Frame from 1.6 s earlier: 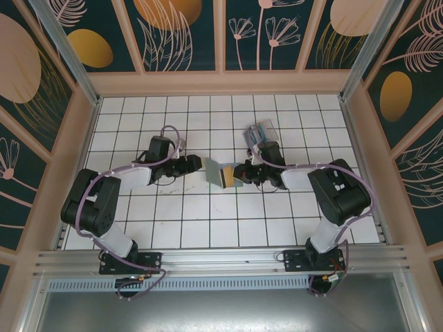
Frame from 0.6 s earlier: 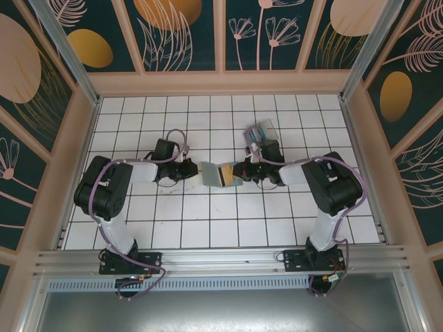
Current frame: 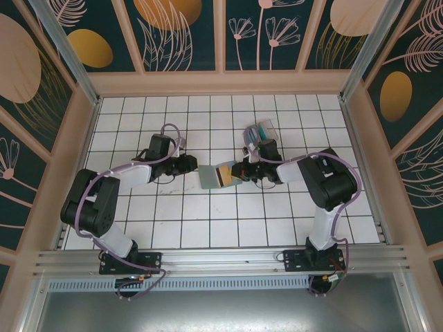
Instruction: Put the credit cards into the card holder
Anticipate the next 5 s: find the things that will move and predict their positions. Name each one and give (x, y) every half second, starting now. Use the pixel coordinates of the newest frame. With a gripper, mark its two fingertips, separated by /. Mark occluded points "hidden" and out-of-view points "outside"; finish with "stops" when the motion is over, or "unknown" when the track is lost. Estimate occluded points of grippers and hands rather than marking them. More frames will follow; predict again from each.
gold card with black stripe: (224, 176) (222, 175) (221, 174) (220, 172) (219, 172) (218, 173) (214, 174) (211, 174) (209, 174) (206, 174) (203, 175)
robot's left gripper: (193, 166)/(198, 165) (199, 176)/(202, 175) (198, 173)/(200, 173) (198, 172)/(199, 172) (197, 171)/(198, 171) (197, 171)/(198, 171) (197, 171)/(198, 171) (197, 171)/(198, 171) (197, 171)/(198, 171) (196, 172)/(198, 171) (190, 173)/(191, 173)
robot's right gripper: (229, 173)/(229, 173) (228, 174)/(228, 174) (227, 172)/(227, 172) (226, 170)/(226, 170) (223, 170)/(223, 170) (224, 171)/(224, 171) (220, 173)/(220, 174) (215, 173)/(216, 174) (214, 174)/(216, 175) (210, 175)/(214, 175) (207, 176)/(209, 176)

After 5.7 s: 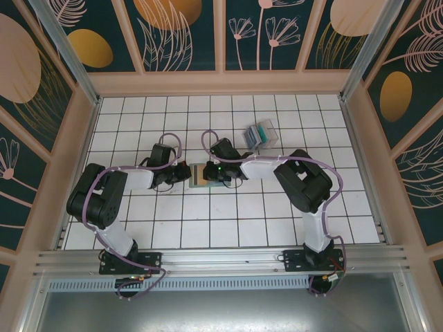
robot's left gripper: (190, 173)/(191, 173) (190, 174)/(190, 174) (190, 174)/(190, 174) (190, 174)/(190, 174) (189, 174)/(192, 173) (178, 168)/(184, 166) (179, 169)/(187, 166) (180, 164)/(190, 162) (179, 169)/(189, 166) (178, 171)/(188, 168) (178, 172)/(188, 169)
robot's right gripper: (205, 177)/(207, 177) (208, 168)/(214, 168) (212, 178)/(220, 179) (213, 179)/(213, 179) (211, 176)/(211, 176) (193, 176)/(200, 176) (213, 148)/(222, 149) (257, 121)/(273, 124) (253, 129)/(263, 130) (253, 131)/(261, 132) (255, 131)/(258, 132)

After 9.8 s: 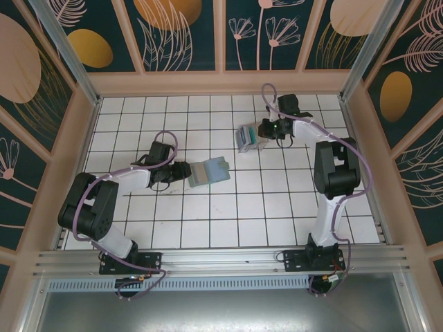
gold card with pale print: hidden hidden hidden (215, 171) (214, 172) (213, 173) (211, 174) (209, 174) (206, 174) (205, 172) (201, 172)
robot's right gripper: (259, 133)/(259, 133) (265, 130)/(265, 130) (227, 156)/(227, 156) (219, 170)/(219, 170) (217, 172)/(217, 172) (219, 171)/(219, 171) (217, 172)/(217, 172) (214, 168)/(214, 168) (214, 176)/(214, 176) (211, 170)/(211, 170) (208, 172)/(208, 172)

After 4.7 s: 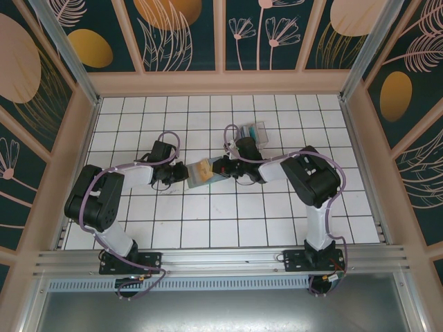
green card holder with clear sleeves: (207, 172) (206, 174) (208, 174) (208, 174) (206, 174) (205, 175) (205, 175) (203, 175) (200, 175) stops
gold card with pale print: (204, 170) (199, 174) (197, 174) (197, 174) (196, 174) (195, 175) (195, 175) (194, 173) (191, 169) stops
robot's left gripper: (184, 176)/(187, 175) (185, 175)/(187, 175) (186, 174)/(187, 174) (186, 174)/(188, 173) (184, 174)/(186, 173) (182, 174)/(185, 173) (181, 175)/(185, 174) (180, 176)/(185, 175) (179, 170)/(185, 169) (174, 163)/(186, 160) (171, 162)/(182, 159)
robot's right gripper: (210, 169)/(211, 169) (205, 174)/(205, 174) (202, 174)/(206, 175) (204, 174)/(208, 175) (198, 178)/(202, 177) (207, 179)/(215, 177) (208, 181)/(218, 180) (198, 178)/(207, 178) (186, 179)/(193, 179) (196, 171)/(205, 172) (199, 180)/(207, 185)

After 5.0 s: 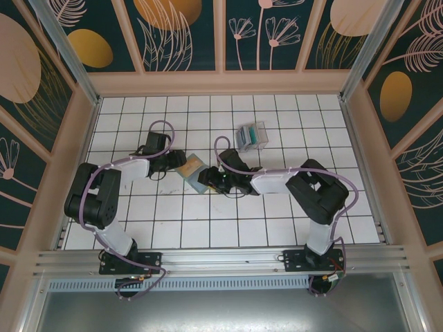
clear plastic box of cards: (252, 136) (252, 136) (252, 136) (252, 136) (252, 136) (252, 136) (252, 136) (252, 136) (252, 137) (260, 138) (263, 138)
robot's left gripper: (171, 162)/(182, 159) (174, 162)/(184, 158) (180, 165)/(187, 163) (183, 168)/(189, 166) (183, 169)/(189, 166) (171, 164)/(178, 159) (180, 168)/(188, 164) (178, 170)/(188, 167) stops
robot's right gripper: (199, 180)/(207, 185) (199, 180)/(207, 185) (201, 177)/(208, 182) (204, 176)/(208, 179) (199, 169)/(203, 171) (193, 171)/(198, 173) (218, 147)/(227, 149) (252, 130)/(267, 132) (255, 132)/(268, 130) (261, 133)/(269, 131) (266, 132)/(269, 131)

